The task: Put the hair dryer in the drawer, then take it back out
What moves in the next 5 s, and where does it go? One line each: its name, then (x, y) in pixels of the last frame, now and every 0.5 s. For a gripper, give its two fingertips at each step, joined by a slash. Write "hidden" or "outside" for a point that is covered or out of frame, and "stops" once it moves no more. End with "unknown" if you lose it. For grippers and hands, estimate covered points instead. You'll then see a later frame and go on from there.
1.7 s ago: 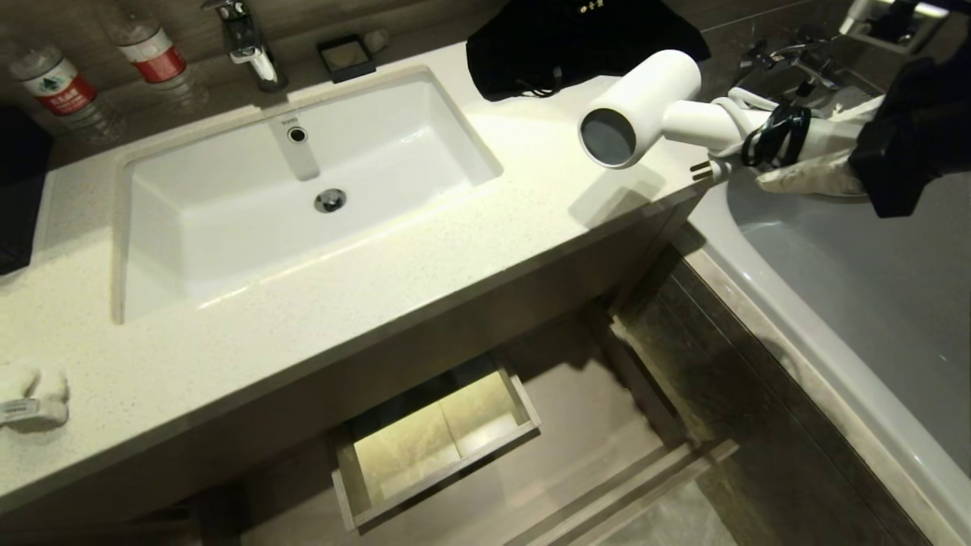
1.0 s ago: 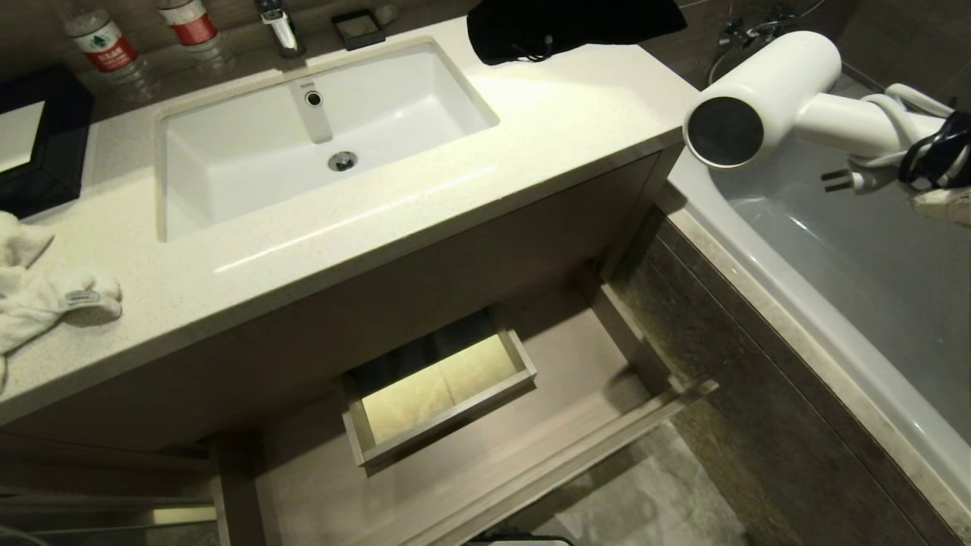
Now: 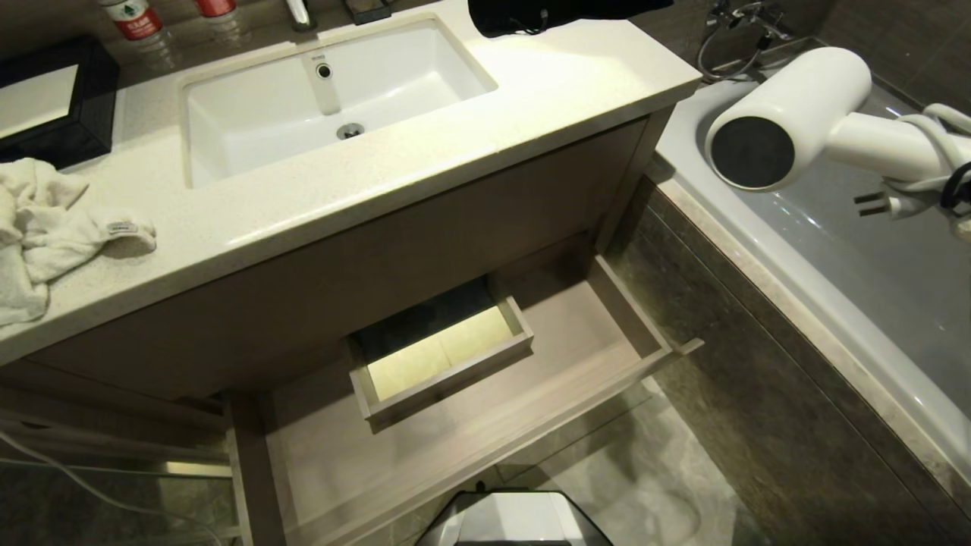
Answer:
white hair dryer: (863, 140) (871, 137) (872, 139) (869, 142) (866, 144) (862, 145) (869, 146) (872, 147) (874, 149) (879, 150) (883, 152)
wooden drawer: (454, 391) (415, 405) (402, 409) (422, 403) (465, 389) (529, 380) (547, 381) (550, 379) (553, 376) (557, 371) (562, 367)
robot's right gripper: (967, 222)/outside outside outside outside outside outside outside outside outside outside outside

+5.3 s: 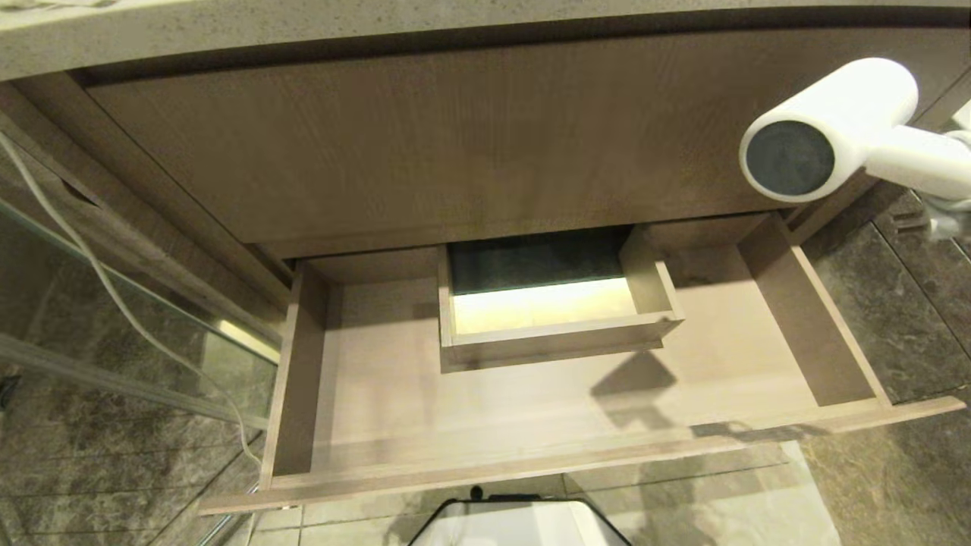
white hair dryer: (886, 153) (883, 160) (886, 193) (861, 237) (832, 282) (807, 296) (781, 290) (770, 292) (768, 297) stops
robot's right gripper: outside outside outside outside (894, 349)/(926, 327) (852, 330)/(879, 316) (808, 317)/(832, 305) (787, 321)/(808, 310) (779, 324)/(815, 306) (816, 304)/(868, 280) (938, 406)/(939, 405)

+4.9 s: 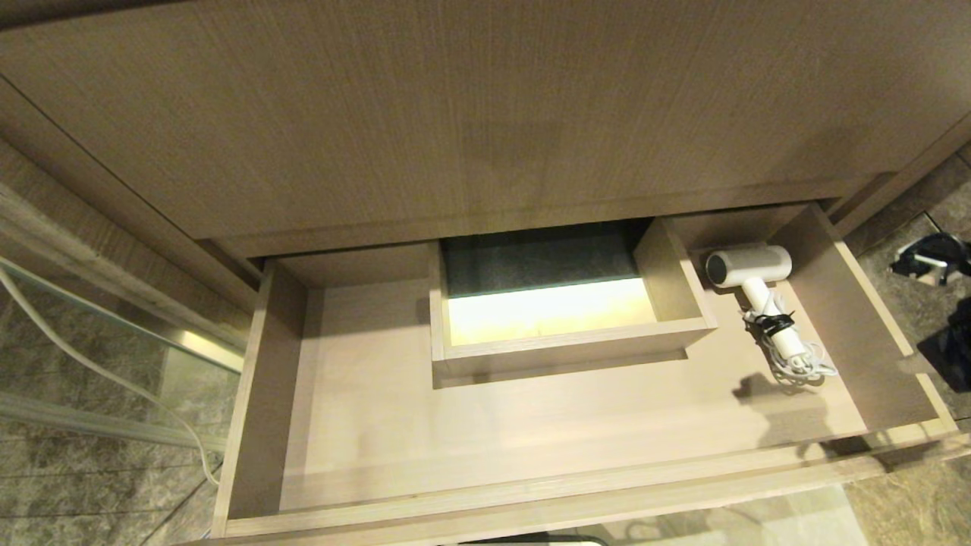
white hair dryer: (766, 302) (766, 302) (766, 302) (766, 302) (766, 302) (743, 256) hidden hidden hidden hidden hidden
wooden drawer: (567, 378) (567, 378) (567, 378) (567, 378) (567, 378) (559, 327) (550, 261) (546, 220) stops
robot's right gripper: (905, 367)/(920, 358) outside (963, 488)/(965, 487) (949, 491)/(951, 490) (933, 481)/(935, 480) (896, 404)/(898, 404) (830, 280)/(832, 280) (856, 346)/(858, 345) (846, 341)/(848, 340) (785, 319)/(787, 318) (832, 326)/(834, 325)

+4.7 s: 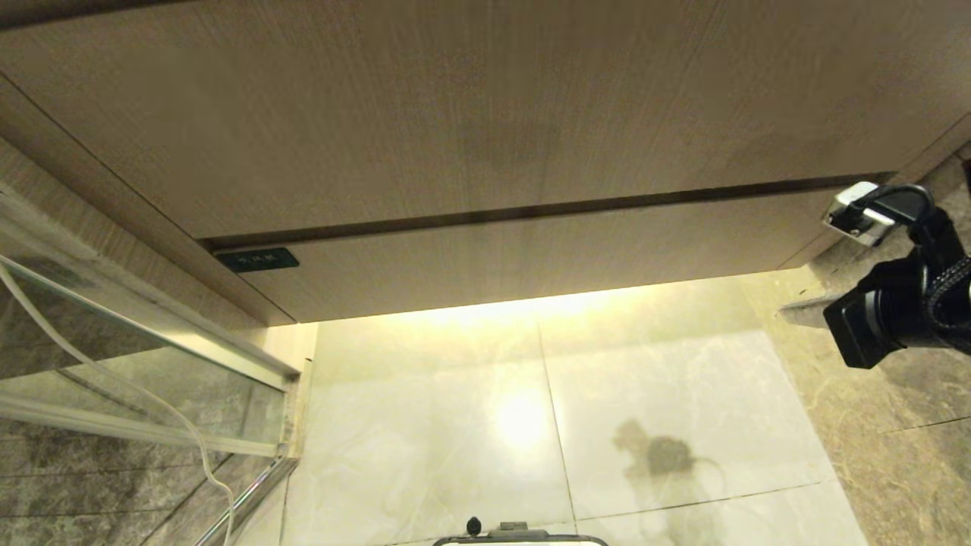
robot's right gripper: (783, 316)/(785, 315) (903, 366)/(905, 365) outside outside outside outside outside outside (817, 302)/(818, 301) (707, 327)/(707, 326) (681, 326)/(681, 325)

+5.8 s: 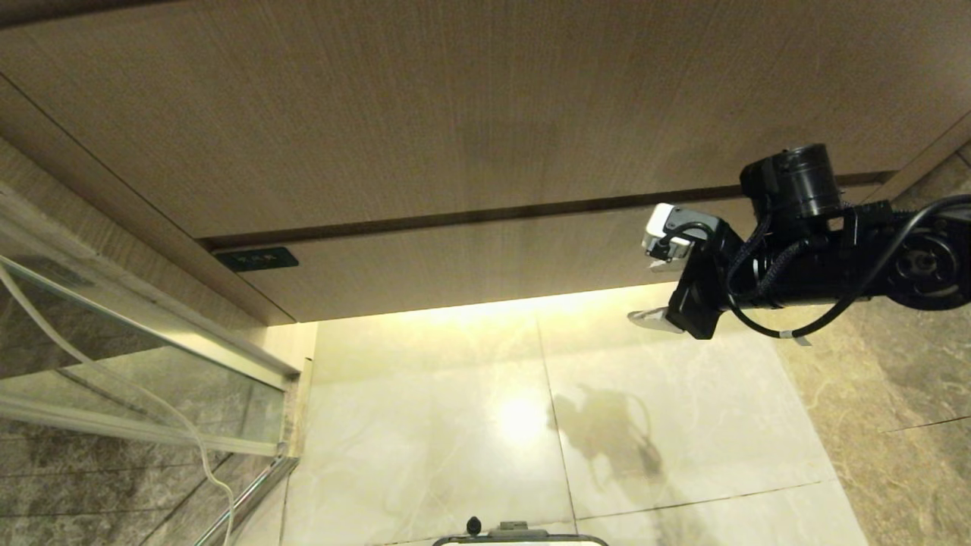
wooden drawer: (546, 212) (546, 212) (546, 212) (546, 212) (546, 212) (546, 212) (546, 212) (546, 212) (546, 217) (546, 222) (548, 239)
robot's right gripper: (626, 321)/(648, 270) (635, 317)/(646, 244) (630, 308)/(642, 234) (622, 288)/(639, 217) (615, 271)/(636, 201) (611, 273)/(632, 205) (608, 265)/(630, 199) (605, 260)/(630, 197) (613, 279)/(634, 217) (626, 299)/(644, 236) (634, 308)/(651, 246)

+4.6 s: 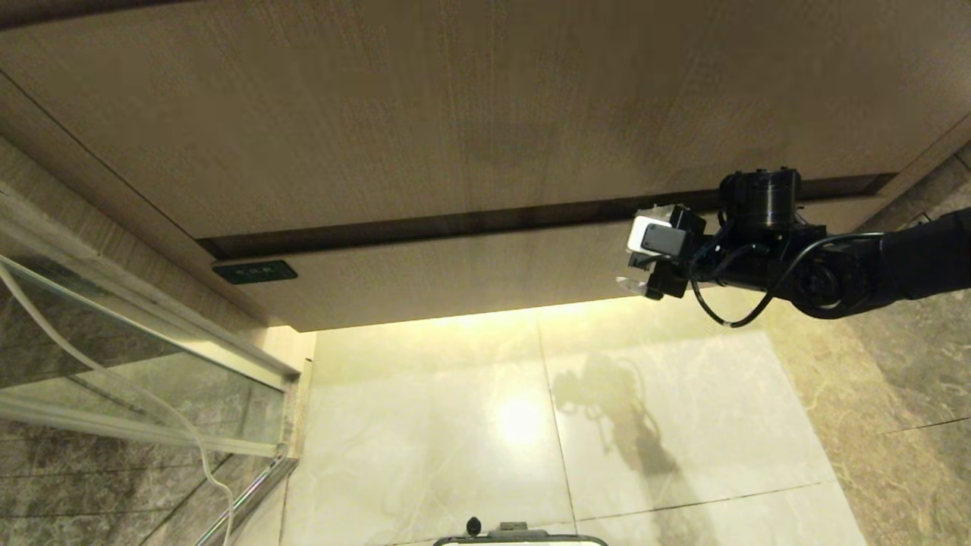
white hair dryer: hidden hidden hidden (724, 221) (725, 225) (731, 236) (740, 253) (750, 273) (758, 289) (765, 300) (766, 302)
wooden drawer: (546, 223) (548, 243) (550, 262) (551, 280) (553, 292) (555, 304) (557, 323) (561, 345) (564, 363) (567, 375) (567, 378)
robot's right gripper: (628, 299)/(645, 237) (633, 311)/(651, 249) (641, 326)/(660, 262) (662, 334)/(684, 266) (715, 381)/(740, 308) (750, 372)/(786, 308) (802, 328)/(803, 326) (837, 287)/(838, 286) (810, 279)/(812, 278) (794, 304)/(795, 304) (771, 315)/(803, 311)

